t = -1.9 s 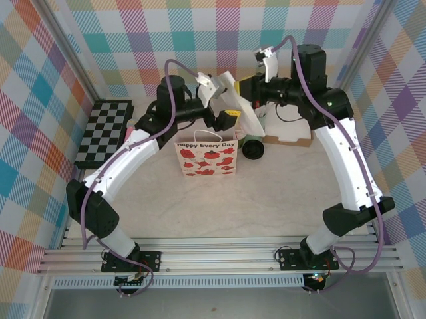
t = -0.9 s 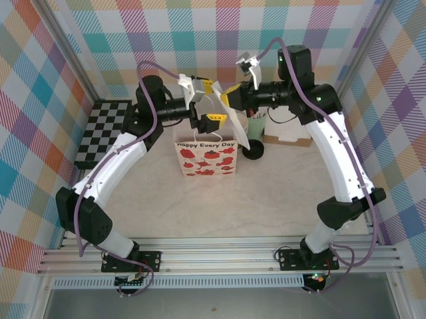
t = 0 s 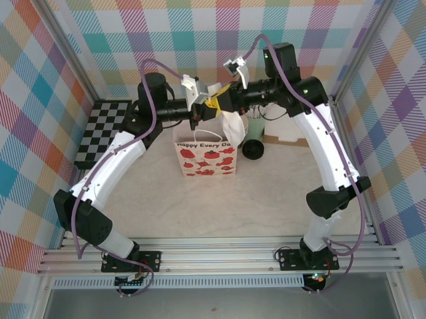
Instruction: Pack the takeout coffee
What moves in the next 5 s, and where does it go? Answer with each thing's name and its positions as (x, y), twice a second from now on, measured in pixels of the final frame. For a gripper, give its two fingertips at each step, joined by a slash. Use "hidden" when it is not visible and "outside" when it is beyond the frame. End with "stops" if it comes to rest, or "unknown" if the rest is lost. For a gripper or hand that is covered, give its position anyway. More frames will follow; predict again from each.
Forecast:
white paper napkin: (225, 114) (219, 104) (217, 106) (214, 107) (211, 102) (211, 98) (207, 110) (203, 122) (199, 126) (197, 131) (194, 133)
robot's left gripper: (223, 105)/(223, 105) (210, 91)/(210, 92) (209, 99)/(210, 99) (202, 100)/(204, 101) (164, 98)/(189, 102) (148, 101)/(176, 98) (143, 109)/(171, 102) (143, 112)/(170, 105) (140, 115)/(167, 107) (147, 128)/(171, 121) (162, 133)/(175, 128)
robot's right gripper: (212, 102)/(213, 99) (223, 112)/(241, 94) (217, 111)/(223, 102) (219, 103)/(219, 102) (220, 93)/(221, 93) (219, 87)/(219, 86) (211, 105)/(211, 105) (209, 112)/(209, 112) (202, 120)/(202, 119) (194, 124)/(194, 124) (186, 135)/(186, 134)

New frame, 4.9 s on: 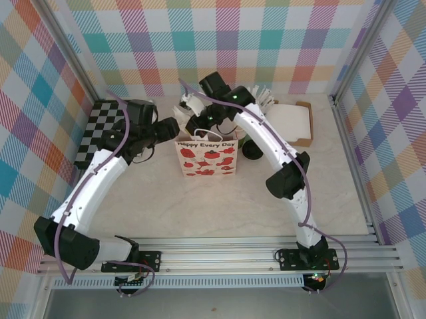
white paper napkin: (194, 132) (195, 138) (195, 138) (195, 139) (196, 140) (196, 141) (197, 142) (198, 142) stops
robot's left gripper: (158, 131)/(173, 126) (167, 133)/(175, 131) (169, 134)/(175, 132) (170, 133)/(174, 132) (171, 134)/(174, 132) (171, 134)/(175, 133) (173, 134)/(176, 133) (179, 136)/(181, 135) (182, 137)/(186, 136) (173, 137)/(185, 133) (117, 142)/(143, 132)
robot's right gripper: (187, 132)/(187, 132) (185, 137)/(187, 135) (187, 126)/(193, 120) (187, 133)/(189, 131) (188, 139)/(191, 137) (187, 137)/(191, 134) (188, 142)/(191, 137) (192, 126)/(207, 112) (223, 115)/(249, 106) (287, 114)/(313, 125) (307, 142)/(330, 156)

